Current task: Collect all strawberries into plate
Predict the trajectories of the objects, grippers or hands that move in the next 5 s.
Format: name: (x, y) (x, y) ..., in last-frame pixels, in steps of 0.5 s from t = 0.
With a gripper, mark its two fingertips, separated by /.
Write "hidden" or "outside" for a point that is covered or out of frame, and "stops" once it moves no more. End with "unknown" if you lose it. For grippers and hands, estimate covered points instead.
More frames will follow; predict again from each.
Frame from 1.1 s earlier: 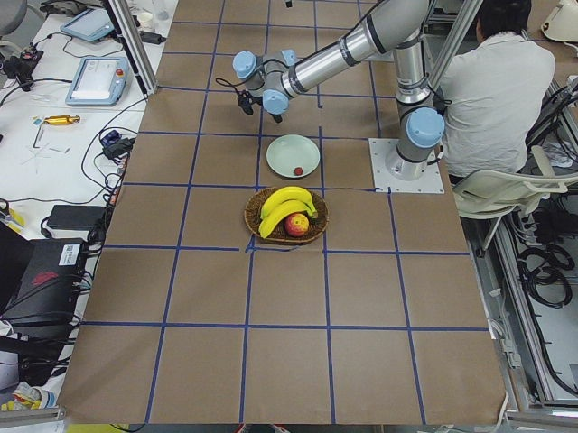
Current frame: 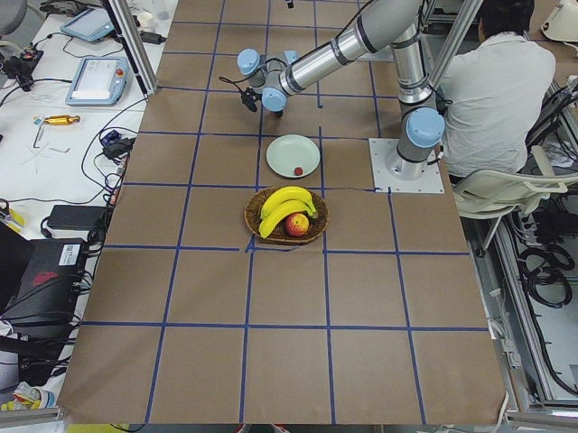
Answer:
red strawberry: (276, 113) (276, 114) (272, 120) (285, 136) (299, 153) (304, 155) stops
robot's left gripper: (281, 118)/(274, 108) (278, 118)/(274, 113) (272, 123)/(271, 118) (279, 140)/(280, 134) (286, 153)/(288, 145) (275, 148)/(279, 133) (269, 129)/(274, 115) (268, 113)/(274, 97) (273, 110)/(280, 93) (277, 109)/(284, 92) (277, 107)/(283, 95)

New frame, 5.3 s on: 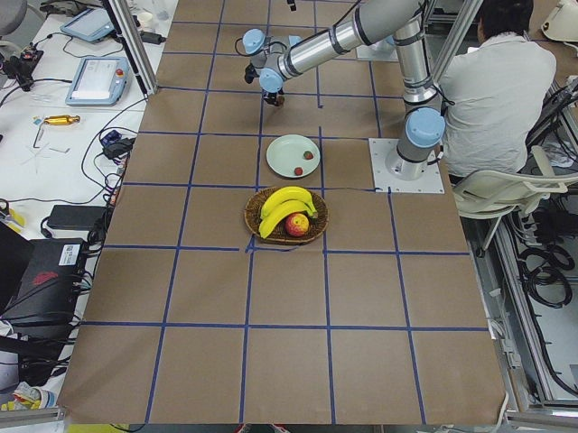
red strawberry: (280, 100) (279, 100) (277, 106) (277, 116) (285, 132) (292, 149) (301, 158) (309, 164) stops
robot's left gripper: (277, 107)/(282, 96) (278, 105)/(281, 99) (273, 105)/(276, 99) (276, 120)/(280, 115) (281, 138)/(286, 133) (288, 151)/(293, 146) (277, 149)/(290, 136) (268, 126)/(273, 110) (271, 88)/(274, 74) (287, 71)/(288, 56) (292, 67)/(293, 52)
robot's right gripper: (294, 12)/outside (294, 12)/outside (294, 12)/outside (293, 12)/outside (293, 12)/outside (294, 12)/outside (294, 10)/outside (292, 8)/outside (287, 6)/outside stops

